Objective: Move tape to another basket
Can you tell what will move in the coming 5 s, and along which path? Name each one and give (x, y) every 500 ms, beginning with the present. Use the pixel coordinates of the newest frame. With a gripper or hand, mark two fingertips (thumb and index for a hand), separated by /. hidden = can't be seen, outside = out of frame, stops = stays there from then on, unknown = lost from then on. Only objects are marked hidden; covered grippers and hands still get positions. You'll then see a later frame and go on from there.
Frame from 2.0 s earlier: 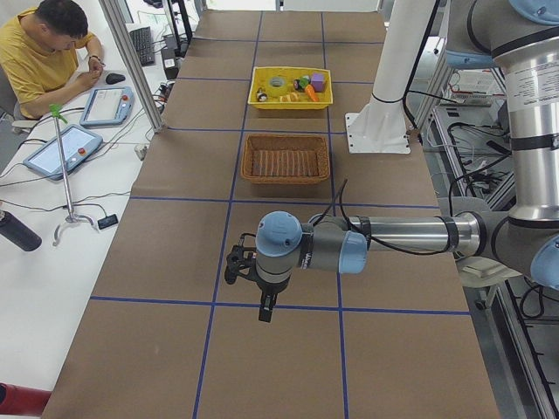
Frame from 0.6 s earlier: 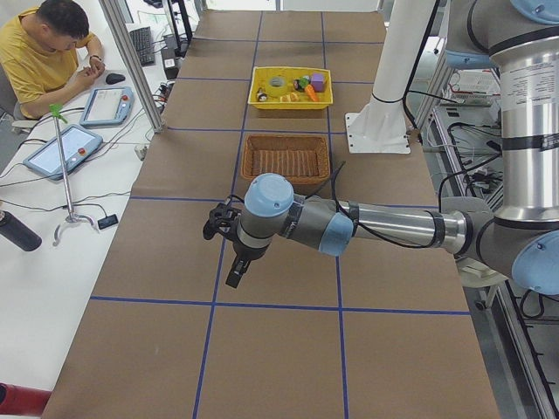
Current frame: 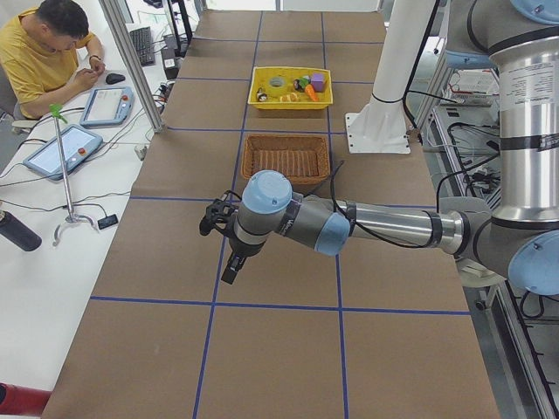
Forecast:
yellow tape roll: (277, 86) (277, 86) (277, 86) (277, 86) (277, 86) (277, 86) (269, 77) (261, 68) (252, 67) (242, 67) (238, 71)
robot's left gripper: (228, 277)/(243, 249) (222, 268)/(239, 241) (220, 258)/(238, 234) (219, 257)/(238, 233) (219, 257)/(238, 233) (218, 257)/(237, 234) (218, 257)/(237, 234) (218, 257)/(237, 233) (211, 234)/(230, 211) (217, 171)/(231, 148) (231, 123)/(242, 101)
robot's right gripper: outside (255, 5)/outside (252, 30)/(244, 25) (257, 57)/(250, 49) (268, 74)/(261, 65) (274, 83)/(267, 75) (272, 83)/(269, 80) (258, 66)/(256, 63) (241, 50)/(240, 48) (235, 56)/(234, 54) (229, 69)/(228, 67)

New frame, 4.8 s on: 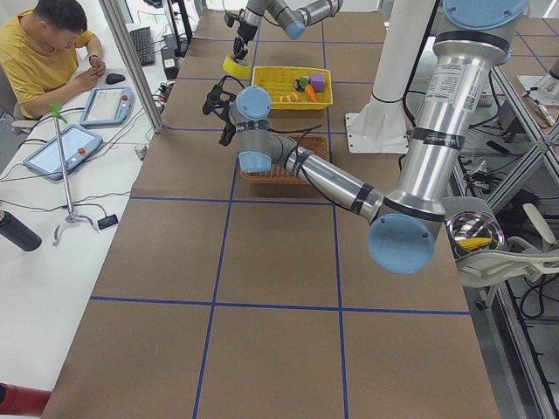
yellow tape roll: (236, 67) (241, 79) (246, 90) (248, 89) (251, 88) (252, 89) (253, 90) (253, 90) (256, 104) (259, 122) (263, 136)
robot's left gripper: (225, 136)/(237, 113) (247, 109)/(258, 88) (250, 106)/(262, 85) (248, 106)/(259, 86) (249, 105)/(260, 85) (250, 98)/(256, 86) (249, 100)/(255, 88) (253, 101)/(256, 88) (259, 112)/(256, 99) (265, 128)/(262, 115) (271, 147)/(270, 135)
robot's right gripper: (231, 64)/(230, 62) (231, 78)/(229, 76) (241, 90)/(239, 89) (248, 92)/(246, 91) (247, 91)/(245, 90) (249, 92)/(246, 89) (255, 83)/(247, 79) (238, 62)/(234, 56) (229, 37)/(227, 29) (238, 14)/(236, 6) (250, 0)/outside

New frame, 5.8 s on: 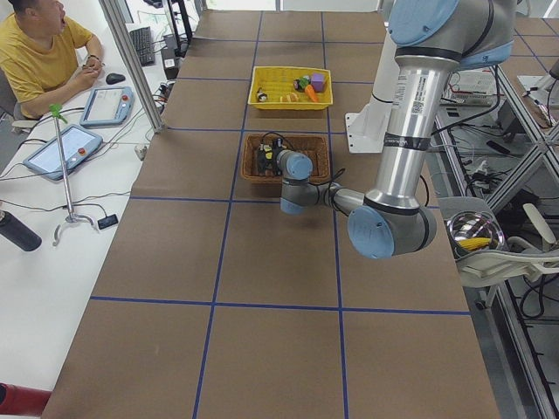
hand on the left: (93, 68)/(99, 71) (92, 68)/(98, 71) (91, 67)/(96, 71) (76, 54)/(81, 57) (55, 37)/(60, 38) (44, 28)/(49, 28) stops
robot's left gripper: (271, 160)/(271, 147) (265, 160)/(270, 139) (242, 166)/(250, 144) (209, 196)/(221, 175) (202, 240)/(218, 218) (230, 280)/(246, 254) (247, 299)/(257, 267) (235, 310)/(240, 277) (231, 319)/(236, 285) stops
robot's right gripper: outside outside outside outside outside outside (266, 1)/outside outside stops

